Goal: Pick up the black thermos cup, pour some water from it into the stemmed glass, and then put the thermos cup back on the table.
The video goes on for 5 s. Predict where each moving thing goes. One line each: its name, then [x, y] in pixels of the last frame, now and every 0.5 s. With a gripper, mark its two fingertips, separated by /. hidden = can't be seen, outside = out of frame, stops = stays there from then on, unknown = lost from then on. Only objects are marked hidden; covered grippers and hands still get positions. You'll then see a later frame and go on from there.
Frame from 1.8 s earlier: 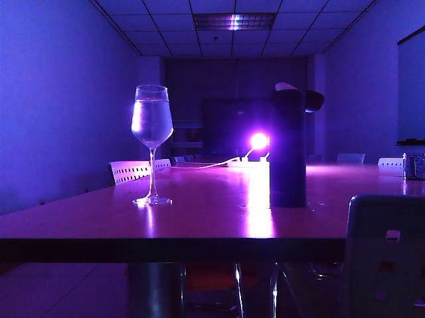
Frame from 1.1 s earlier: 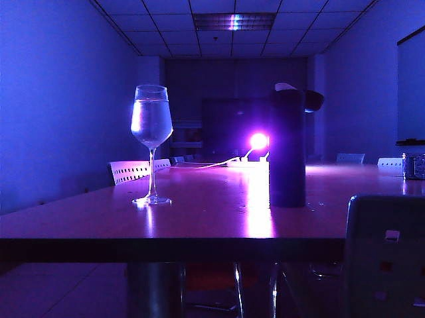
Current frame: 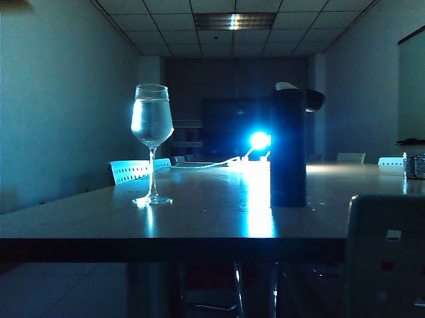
black thermos cup: [289, 146] [289, 146] [289, 146] [289, 146] [289, 146] [290, 146] [291, 146] [282, 96] [250, 55] [222, 56] [205, 88]
robot's left gripper: outside [109, 59]/[148, 37] [111, 70]/[151, 51] [111, 73]/[151, 55] [110, 78]/[151, 60] [110, 79]/[151, 61] [110, 79]/[151, 61] [86, 59]/[129, 45] [69, 35]/[112, 23] [80, 56]/[122, 45] [80, 70]/[121, 61]
robot's right gripper: outside [304, 42]/[345, 50] [279, 111]/[316, 115] [274, 131]/[310, 133] [266, 134]/[300, 135] [270, 140]/[295, 142] [270, 140]/[295, 142] [266, 95]/[291, 98] [233, 35]/[258, 40] [206, 49]/[229, 51] [184, 86]/[205, 80]

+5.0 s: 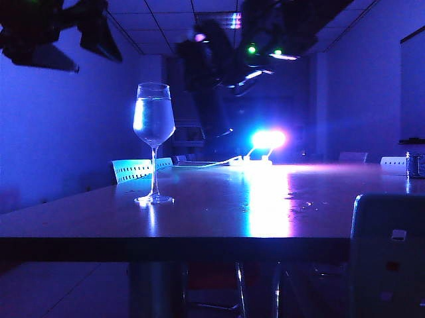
black thermos cup: [205, 88] [203, 86] [202, 82] [201, 78] [201, 73] [200, 68] [199, 66] [199, 65] [199, 66] [199, 61] [199, 58]
robot's left gripper: [80, 70]/[122, 61] [77, 78]/[120, 70] [73, 81]/[116, 76] [71, 84]/[114, 79] [70, 90]/[113, 85] [70, 90]/[113, 86] [69, 92]/[112, 88] stops
robot's right gripper: [185, 86]/[205, 80] [183, 88]/[202, 77] [184, 87]/[200, 72] [186, 90]/[198, 69] [189, 91]/[199, 68] [188, 85]/[195, 58] [190, 83]/[193, 55] [190, 82]/[193, 54] [189, 85]/[191, 57] [189, 74]/[191, 45] [191, 75]/[189, 45]

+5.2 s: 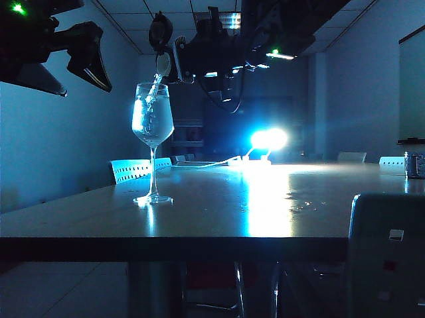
black thermos cup: [199, 58] [199, 58] [199, 58] [199, 59] [209, 63] [219, 68] [233, 69] [253, 38] [286, 8] [273, 59] [292, 98]
robot's left gripper: [67, 94]/[111, 90] [67, 94]/[111, 90] [67, 94]/[111, 90] [67, 95]/[111, 91] [67, 95]/[111, 91] [66, 95]/[110, 91] [61, 87]/[106, 82] [60, 73]/[104, 65] [61, 59]/[104, 47] [60, 60]/[104, 48] [59, 63]/[103, 52]
robot's right gripper: [192, 75]/[188, 45] [192, 75]/[188, 45] [192, 74]/[188, 44] [190, 74]/[190, 44] [194, 50]/[212, 29] [209, 49]/[235, 48] [210, 70]/[236, 68] [230, 32]/[257, 31] outside [244, 52]/[274, 54] [277, 98]/[307, 100]

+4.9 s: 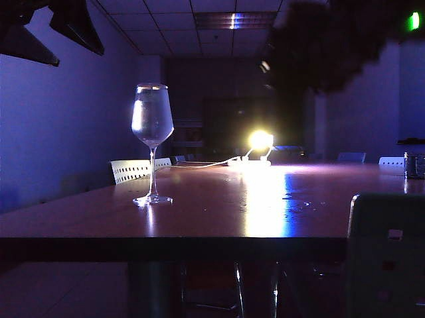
black thermos cup: [290, 87] [295, 125] [297, 144] [297, 146] [299, 145] [303, 147] stops
robot's left gripper: [59, 63]/[103, 52] [60, 63]/[103, 52] [64, 63]/[106, 51] [63, 67]/[105, 54] [62, 66]/[105, 53] outside outside outside outside outside outside
robot's right gripper: [268, 80]/[299, 83] [278, 120]/[308, 122] [277, 135]/[306, 136] [277, 140]/[306, 141] [274, 138]/[313, 138] [305, 78]/[353, 80] outside outside outside outside outside

